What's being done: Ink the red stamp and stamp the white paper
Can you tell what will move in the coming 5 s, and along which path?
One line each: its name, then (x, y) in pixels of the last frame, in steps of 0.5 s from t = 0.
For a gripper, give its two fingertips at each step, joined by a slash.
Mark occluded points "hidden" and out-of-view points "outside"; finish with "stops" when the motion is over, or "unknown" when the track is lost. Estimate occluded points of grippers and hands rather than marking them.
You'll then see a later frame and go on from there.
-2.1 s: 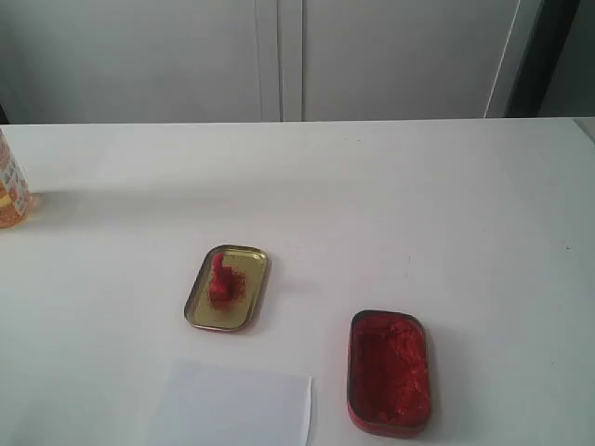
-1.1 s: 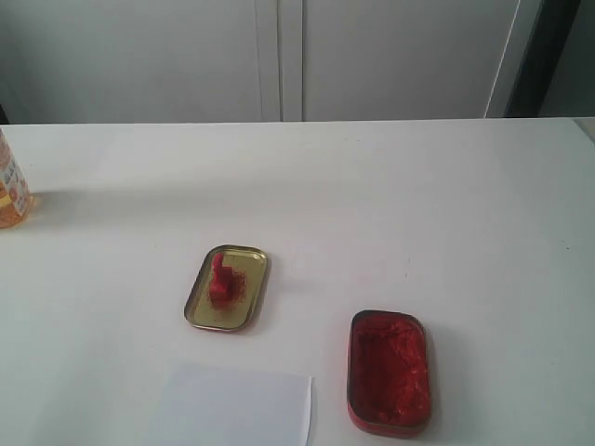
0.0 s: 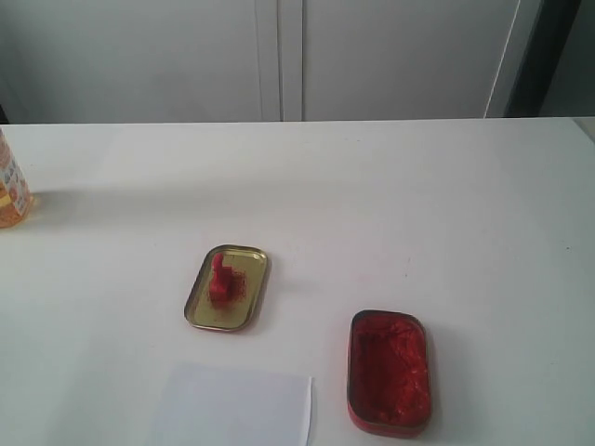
red stamp: (220, 282) (220, 282) (220, 282) (220, 282) (220, 282) (220, 282) (220, 282) (220, 282) (220, 282) (217, 283) (221, 248)
robot's left gripper: outside outside outside outside (91, 213)/(95, 213) (145, 220)/(148, 220) (215, 245)/(218, 245) (206, 254)/(240, 253) (204, 271)/(238, 271) (212, 274)/(228, 274) (215, 244)/(232, 244)

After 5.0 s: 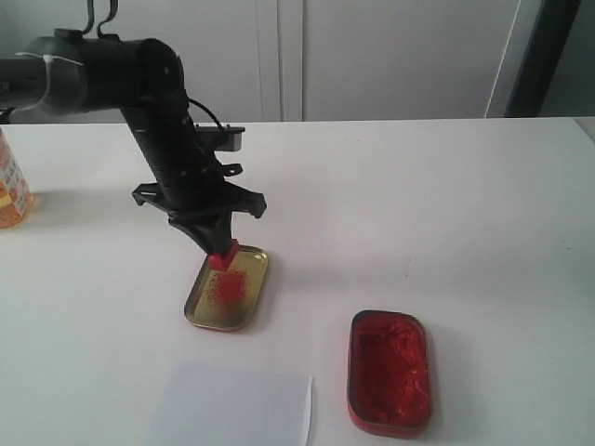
red stamp: (221, 248) (243, 253) (327, 275) (371, 288) (387, 296) (399, 303) (390, 312) (380, 325) (378, 337) stops
robot's left gripper: (215, 244)/(232, 244) (239, 247)/(255, 251) (327, 280)/(344, 290) (366, 278)/(385, 285) (377, 287)/(395, 297) (400, 291)/(415, 303) (388, 298)/(396, 313) (384, 302)/(389, 319) (385, 321)/(390, 337) (387, 329)/(391, 345) (389, 322)/(393, 338)

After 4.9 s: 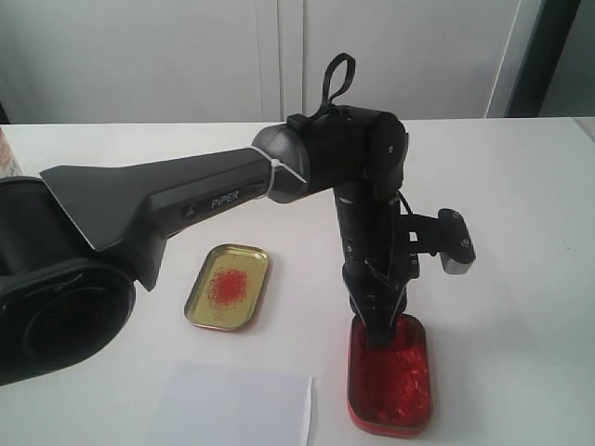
red stamp: (378, 338) (380, 331) (382, 320) (385, 317) (388, 321) (386, 308) (383, 325) (389, 316) (393, 300) (396, 302) (353, 305)
red ink pad tin: (390, 373) (390, 367) (390, 357) (392, 357) (394, 364) (393, 356) (393, 369) (396, 364) (400, 354) (396, 361) (396, 361)
robot's left gripper: (388, 324)/(393, 341) (385, 317)/(389, 333) (393, 291)/(397, 307) (393, 291)/(397, 307) (397, 299)/(402, 315) (394, 292)/(399, 307) (390, 310)/(396, 324) (395, 300)/(402, 312) (396, 289)/(403, 300) (396, 292)/(404, 302) (363, 265)/(375, 274)

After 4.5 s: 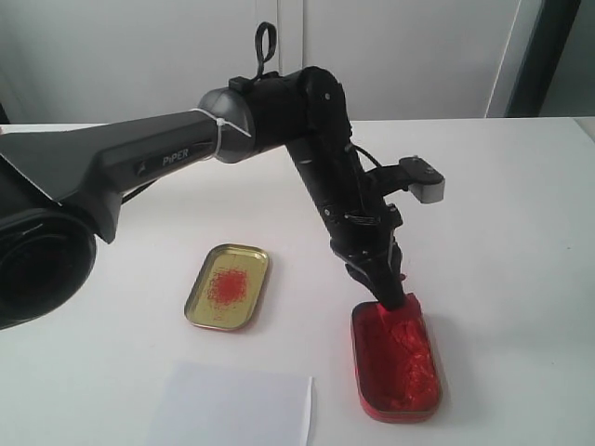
red stamp: (396, 302) (353, 305) (309, 308) (255, 346) (222, 383) (235, 383) (218, 391) (225, 390) (229, 394) stops
robot's left gripper: (396, 292)/(404, 302) (363, 265)/(375, 274) (315, 284)/(327, 294) (249, 334)/(261, 347) (213, 372)/(224, 386) (237, 371)/(248, 387) (215, 383)/(226, 399) (230, 375)/(242, 390) (229, 390)/(241, 405) (226, 401)/(238, 416) (226, 401)/(238, 416)

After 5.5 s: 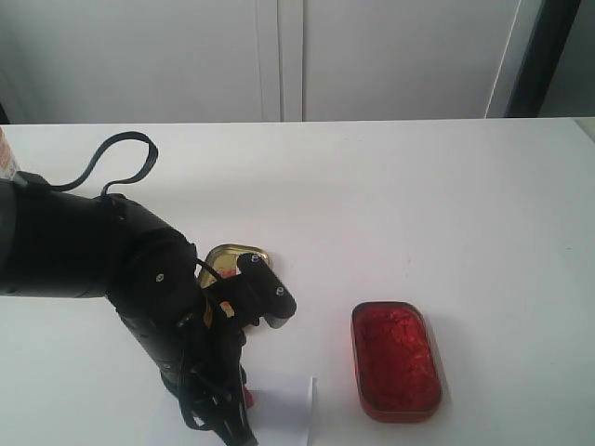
red stamp: (229, 396) (228, 389) (228, 382) (228, 376) (246, 348) (290, 274) (295, 234) (307, 213) (313, 223) (322, 243) (325, 247)
robot's left gripper: (226, 401)/(238, 416) (228, 391)/(240, 406) (224, 371)/(236, 386) (228, 363)/(241, 378) (245, 336)/(258, 351) (288, 257)/(301, 270) (299, 219)/(312, 229) (317, 209)/(330, 211) (303, 232)/(313, 228) (319, 248)/(330, 244) (320, 247)/(330, 243)

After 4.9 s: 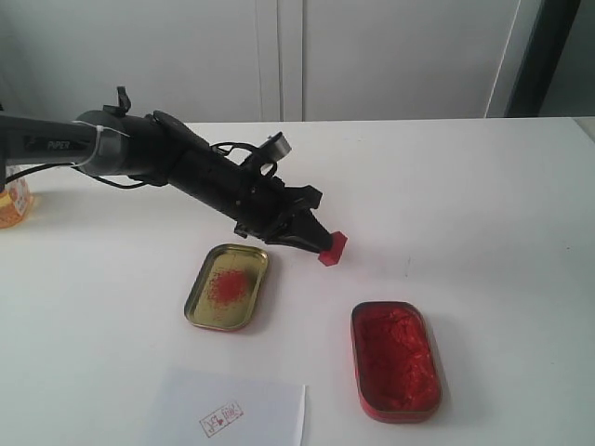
red stamp: (325, 246) (324, 250) (323, 260) (316, 258) (309, 256) (302, 255) stops
robot's left gripper: (320, 248)/(330, 243) (319, 252)/(329, 248) (317, 262)/(327, 257) (315, 261)/(325, 256) (297, 261)/(318, 251) (292, 259)/(324, 244) (263, 246)/(298, 242) (270, 223)/(282, 223) (256, 223)/(258, 223) (216, 218)/(219, 218) (156, 203)/(159, 203)

